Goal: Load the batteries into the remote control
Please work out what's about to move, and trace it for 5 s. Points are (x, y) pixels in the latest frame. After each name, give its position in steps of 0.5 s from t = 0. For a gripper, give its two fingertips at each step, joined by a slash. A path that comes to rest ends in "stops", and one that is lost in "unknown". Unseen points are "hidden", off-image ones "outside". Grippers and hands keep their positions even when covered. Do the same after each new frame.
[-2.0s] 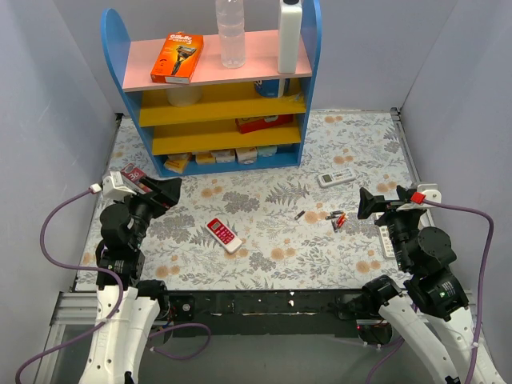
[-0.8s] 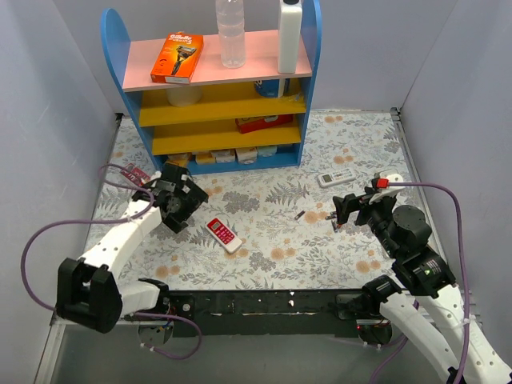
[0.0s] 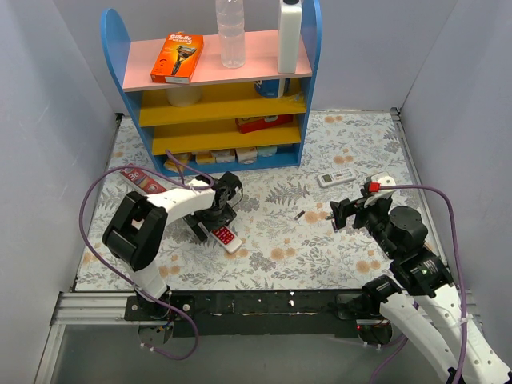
red and white remote control: (224, 235) (227, 231) (241, 212) (259, 190) (266, 186) (268, 187) (269, 189) (264, 197) (262, 199) (257, 201) (250, 200)
robot's left gripper: (204, 240)/(224, 225) (212, 236)/(224, 226) (230, 203)/(243, 194) (255, 180)/(263, 178) (266, 176)/(270, 177) (267, 180)/(271, 182) (253, 185)/(270, 182) (251, 187)/(266, 180) (258, 195)/(265, 191) (253, 195)/(256, 193) (247, 192)/(249, 190)
robot's right gripper: (331, 201)/(359, 190) (324, 205)/(351, 192) (292, 227)/(309, 215) (277, 217)/(284, 208) (270, 210)/(271, 203) (265, 214)/(266, 208) (266, 214)/(276, 205) (262, 220)/(275, 210) (261, 223)/(273, 213) (257, 218)/(276, 206) (262, 213)/(276, 214)

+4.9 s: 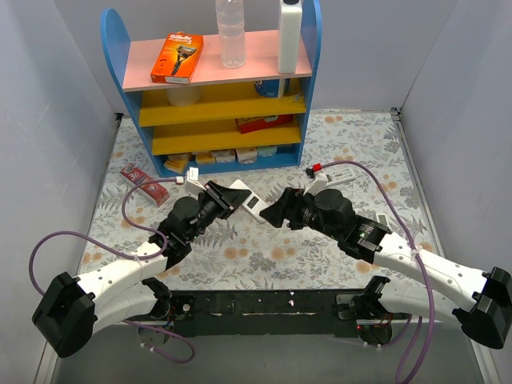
red and white remote control: (250, 201) (250, 199) (251, 201) (249, 200) (245, 199) (234, 200) (236, 204) (239, 207) (239, 209) stops
white battery cover: (262, 214) (263, 212) (263, 214) (266, 215) (272, 221) (287, 242) (287, 249) (290, 247) stops
robot's left gripper: (247, 192)/(249, 190) (248, 190)/(249, 188) (248, 192)/(250, 190) (245, 189)/(246, 187) (241, 188)/(243, 186) (228, 192)/(230, 190) (231, 194)/(233, 192) (237, 197)/(239, 195) (236, 200)/(238, 199) stops
robot's right gripper: (261, 212)/(278, 211) (263, 210)/(271, 213) (267, 210)/(270, 212) (271, 214)/(274, 216) (277, 213)/(277, 213) (289, 233)/(289, 233) (290, 241)/(290, 241) (296, 236)/(315, 239) (318, 209)/(343, 210) (334, 216)/(341, 216) (333, 223)/(337, 223)

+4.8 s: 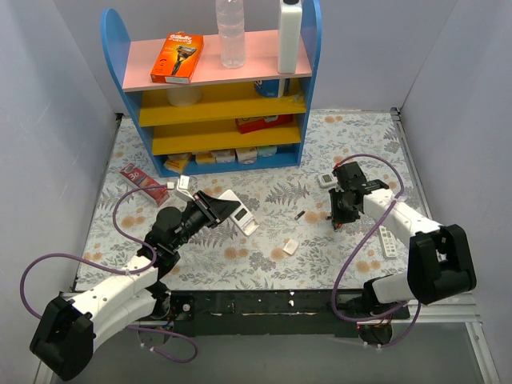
red and white remote control: (238, 213) (238, 213) (238, 213) (241, 212) (247, 210) (258, 207) (260, 207) (261, 208) (259, 209) (258, 209) (260, 213)
robot's left gripper: (237, 203)/(238, 201) (237, 203)/(239, 202) (237, 203)/(239, 202) (239, 204)/(241, 203) (247, 200)/(248, 199) (260, 197)/(262, 196) (265, 198)/(267, 197) (265, 199)/(267, 198) (263, 199)/(266, 198) (261, 200)/(263, 199) (264, 206)/(266, 205)
robot's right gripper: (334, 222)/(338, 222) (332, 224)/(336, 223) (332, 223)/(335, 223) (328, 220)/(329, 220) (291, 207)/(291, 207) (270, 211)/(270, 210) (262, 225)/(262, 223) (261, 228)/(261, 227) (261, 228)/(260, 226) (257, 229)/(257, 227) (259, 236)/(259, 234)

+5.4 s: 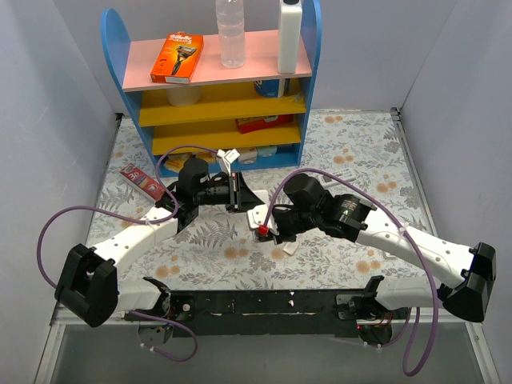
red and white remote control: (261, 216) (260, 215) (260, 215) (259, 214) (258, 211) (258, 211) (253, 207) (249, 202) stops
robot's left gripper: (265, 207)/(267, 206) (265, 206)/(267, 205) (265, 206)/(267, 205) (264, 205)/(266, 204) (263, 202)/(265, 201) (262, 202)/(264, 201) (252, 200)/(255, 199) (248, 194)/(251, 192) stops
robot's right gripper: (259, 239)/(259, 238) (260, 237)/(260, 236) (258, 238)/(258, 236) (256, 238)/(256, 234) (259, 237)/(258, 229) (261, 240)/(260, 226) (257, 229)/(262, 211) (255, 222)/(264, 212) (255, 220)/(261, 215) (252, 219)/(257, 215) (250, 218)/(255, 214)

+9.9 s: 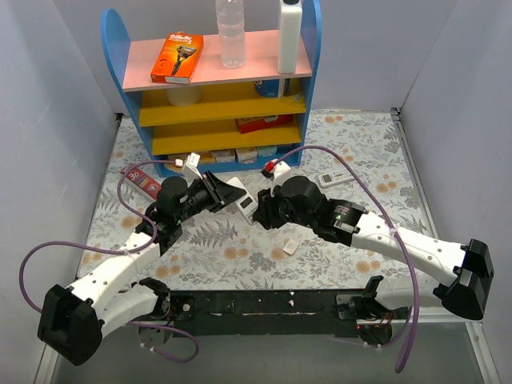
red and white remote control: (244, 201) (238, 213) (238, 219) stops
black battery: hidden (331, 217) (331, 217) (331, 217) (331, 217) (331, 217) hidden hidden hidden hidden (317, 230)
robot's left gripper: (242, 192)/(244, 190) (235, 203)/(238, 202) (236, 211)/(238, 210) stops
robot's right gripper: (253, 215)/(261, 210) (291, 206)/(316, 199) (322, 213)/(342, 213) (325, 214)/(334, 218) (328, 211)/(336, 217) (328, 213)/(335, 219) (330, 216)/(335, 221) (331, 221)/(333, 222) (314, 233)/(318, 234) (307, 233)/(329, 235) (311, 226)/(323, 226)

